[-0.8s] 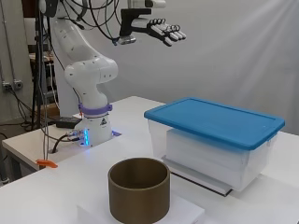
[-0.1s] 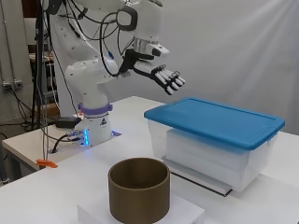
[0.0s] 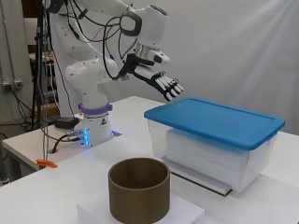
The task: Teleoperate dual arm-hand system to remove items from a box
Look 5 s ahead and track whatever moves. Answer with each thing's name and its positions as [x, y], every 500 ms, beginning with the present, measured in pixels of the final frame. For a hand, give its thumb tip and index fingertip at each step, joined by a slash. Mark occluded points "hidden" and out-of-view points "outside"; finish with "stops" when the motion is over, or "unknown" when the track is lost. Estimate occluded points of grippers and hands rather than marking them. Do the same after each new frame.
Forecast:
blue plastic lid: [216, 121] [216, 121] [216, 121] [216, 121] [225, 115] [253, 114] [271, 121] [277, 129] [281, 135] stops
red and white snack packet: hidden hidden hidden hidden [215, 130] [215, 130] [215, 130] [215, 130] [215, 130] [209, 121] [161, 98]
black and white five-fingered robot hand: [161, 91]/[183, 90] [152, 103]/[178, 103] [153, 108]/[182, 109] [152, 108]/[175, 109] [159, 92]/[179, 92] [192, 79]/[217, 80] [208, 82]/[233, 84] [206, 91]/[225, 92] [204, 103]/[221, 103] [199, 120]/[216, 116] [152, 100]/[169, 97]

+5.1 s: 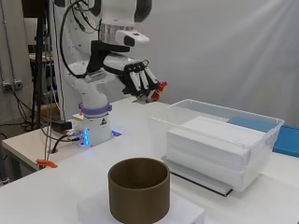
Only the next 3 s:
red and white snack packet: [149, 92] [107, 111] [123, 138] [135, 158] [145, 172] [152, 183] [152, 183]
black and white five-fingered robot hand: [141, 95]/[158, 91] [97, 112]/[113, 112] [111, 140]/[128, 140] [136, 126]/[155, 124] [168, 84]/[189, 80] [194, 51]/[215, 45] [192, 56]/[210, 48]

